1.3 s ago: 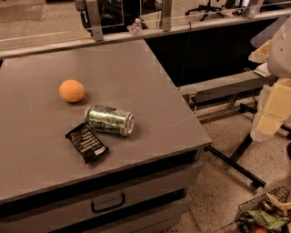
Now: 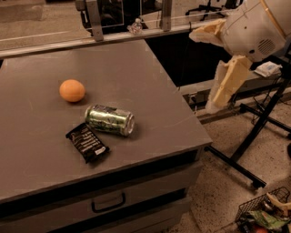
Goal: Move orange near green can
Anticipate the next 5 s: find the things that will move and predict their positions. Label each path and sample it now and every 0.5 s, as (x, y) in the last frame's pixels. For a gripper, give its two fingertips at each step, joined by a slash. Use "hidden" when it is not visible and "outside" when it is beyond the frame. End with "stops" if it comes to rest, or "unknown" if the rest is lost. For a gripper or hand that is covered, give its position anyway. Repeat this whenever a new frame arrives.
orange: (72, 91) (72, 91) (72, 91) (72, 91) (72, 91) (72, 91) (72, 91) (72, 91) (72, 91) (76, 90) (87, 86)
robot gripper: (210, 110)/(191, 35) (178, 106)/(161, 35) (150, 105)/(140, 40) (138, 103)/(132, 41) (126, 101)/(125, 41) (111, 99)/(116, 46) (96, 99)/(103, 52) (87, 101)/(92, 55) (78, 104)/(83, 60) (75, 104)/(80, 65) (83, 97)/(88, 68)

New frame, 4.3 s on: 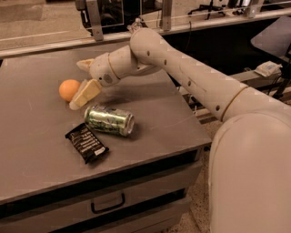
orange: (72, 91) (83, 87) (94, 83) (107, 81) (123, 81) (140, 82) (142, 86) (138, 91) (133, 97) (134, 100) (135, 104)
robot gripper: (72, 106)/(77, 64) (80, 100)/(85, 67) (89, 93)/(94, 70) (100, 89)/(105, 72) (116, 90)/(122, 72) (133, 91)/(138, 73) (136, 95)/(141, 76) (132, 101)/(136, 81) (127, 106)/(131, 86) (129, 112)/(135, 84) (135, 123)/(144, 74)

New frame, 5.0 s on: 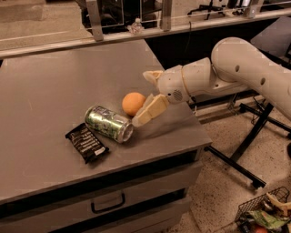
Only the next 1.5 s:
robot gripper: (135, 123)/(144, 74) (143, 119)/(158, 67) (151, 115)/(172, 60) (157, 112)/(181, 55)

